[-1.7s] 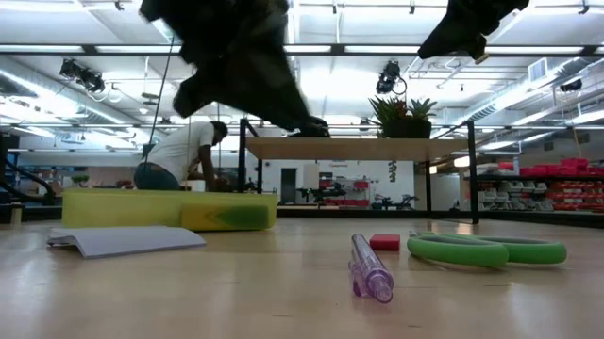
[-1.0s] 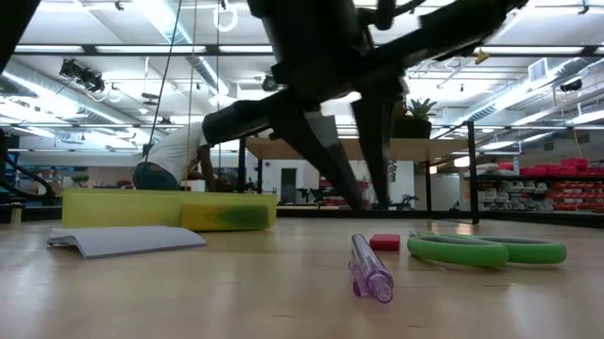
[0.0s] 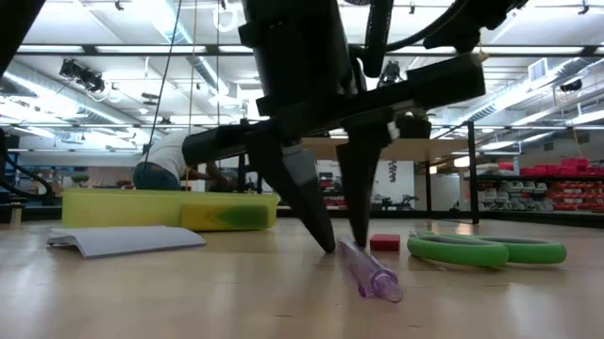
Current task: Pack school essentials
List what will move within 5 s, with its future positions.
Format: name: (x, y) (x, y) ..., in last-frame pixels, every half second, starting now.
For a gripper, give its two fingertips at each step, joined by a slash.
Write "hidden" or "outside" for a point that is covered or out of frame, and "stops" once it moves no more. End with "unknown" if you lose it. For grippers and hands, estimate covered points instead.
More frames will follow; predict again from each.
purple pen: (368, 270) (316, 249) (269, 220) (243, 164) (217, 107) hidden hidden hidden hidden hidden hidden
robot's left gripper: (327, 260)/(358, 258) (328, 266)/(333, 266) (321, 211)/(326, 211) (275, 150)/(278, 150) (252, 116)/(254, 117) (224, 164)/(225, 165) (196, 201)/(198, 202) (210, 190)/(220, 195) (312, 123)/(327, 112) (344, 112)/(359, 100) (398, 181)/(431, 170)

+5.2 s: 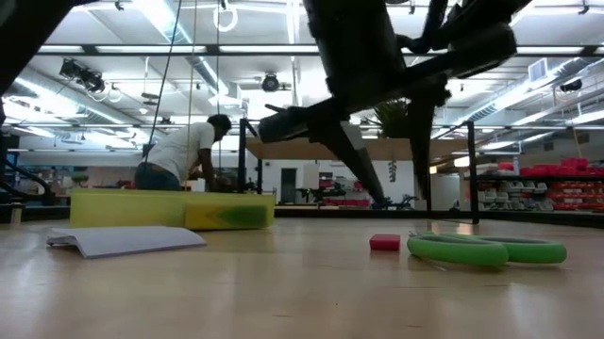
red eraser: (385, 242) (385, 242) (385, 242) (384, 242) (347, 221) (256, 170) (197, 166) hidden hidden hidden hidden
robot's left gripper: (384, 205)/(425, 195) (365, 216)/(406, 210) (358, 232)/(408, 226) (366, 266)/(384, 266) (333, 217)/(333, 217) (246, 141)/(247, 141) (175, 153)/(175, 153) (184, 169)/(189, 170) (291, 152)/(303, 148) (377, 192)/(397, 187) (380, 225)/(434, 212)
robot's right gripper: (435, 45)/(433, 48) (435, 45)/(433, 47) (434, 43)/(432, 46) (433, 42)/(431, 45) (434, 42)/(431, 44) (434, 39)/(432, 41) (435, 36)/(433, 39) (435, 36)/(432, 39) (433, 35)/(430, 38) stops

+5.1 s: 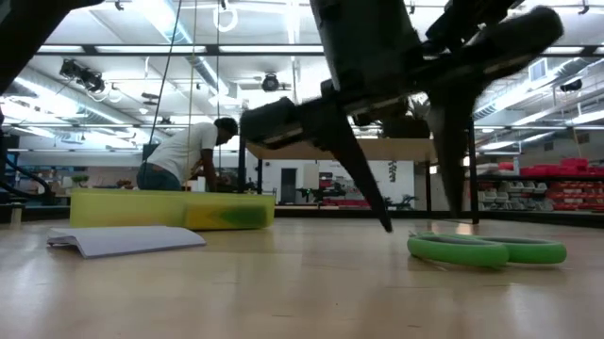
green scissors: (483, 249) (480, 250) (460, 248) (390, 220) (300, 158) (207, 142) (142, 176) hidden hidden hidden hidden
robot's left gripper: (387, 231)/(451, 215) (388, 271)/(420, 267) (368, 275)/(373, 275) (352, 215)/(355, 215) (248, 148)/(250, 148) (149, 120)/(150, 121) (110, 166)/(111, 167) (123, 186)/(130, 189) (170, 148)/(179, 145) (133, 152)/(84, 131) (149, 221)/(46, 252)

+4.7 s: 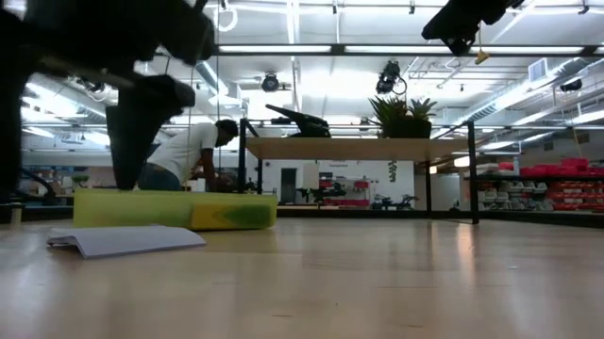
folded white paper: (126, 241) (126, 241) (126, 242) (127, 244) (132, 242) (139, 241) (145, 240) stops
robot's left gripper: (129, 188)/(19, 191) (152, 226)/(49, 257) (118, 233)/(56, 256) (59, 266)/(56, 267) (81, 238)/(81, 238) (113, 162)/(112, 162) (123, 185)/(103, 196) (178, 184)/(157, 198) (179, 174)/(143, 167) (198, 202)/(126, 203) (207, 200)/(152, 199)

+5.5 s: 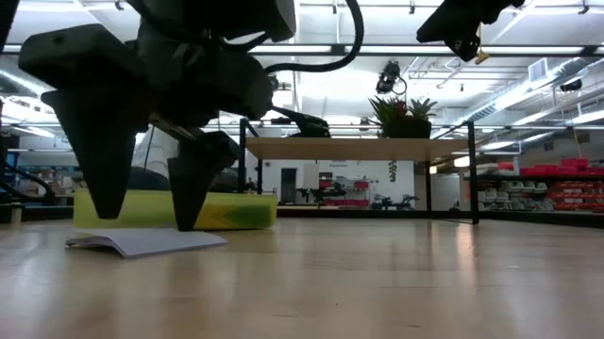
folded white paper: (145, 242) (148, 242) (151, 241) (153, 241) (151, 242) (148, 242) (148, 239) (146, 237) (137, 233) (171, 186) (165, 182)
robot's left gripper: (187, 230)/(115, 219) (187, 229)/(115, 222) (207, 220)/(128, 212) (205, 235)/(128, 237) (185, 251)/(109, 263) (195, 244)/(141, 253) (196, 240)/(170, 244) (190, 240)/(187, 241) (184, 230)/(184, 230) (210, 164)/(210, 164) (212, 137)/(212, 137)

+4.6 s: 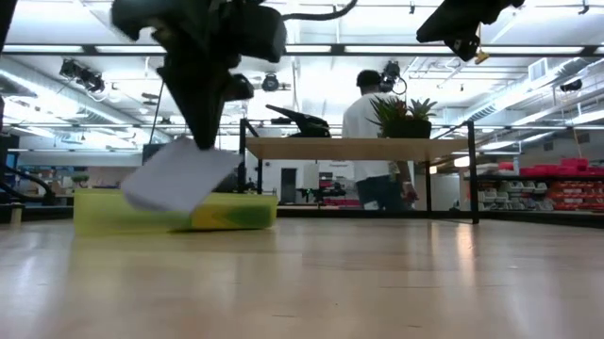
folded white paper: (180, 175) (161, 184) (143, 193) (132, 204) (133, 213) stops
robot's left gripper: (209, 150)/(209, 150) (207, 141)/(207, 141) (173, 177)/(173, 177) (144, 186)/(147, 185) (180, 148)/(192, 140) (188, 83)/(191, 80) (204, 59)/(205, 58) (174, 60)/(174, 59) (171, 90)/(171, 89) (169, 112)/(170, 109) (170, 111)/(170, 110)
robot's right gripper: (419, 36)/(418, 40) (418, 35)/(417, 38) (417, 33)/(416, 37) (416, 32)/(415, 36) (425, 16)/(424, 20) (473, 23)/(473, 23) (495, 50)/(495, 50) (494, 68)/(494, 68) (481, 104)/(481, 104) (475, 134)/(475, 134) (475, 135)/(475, 136)

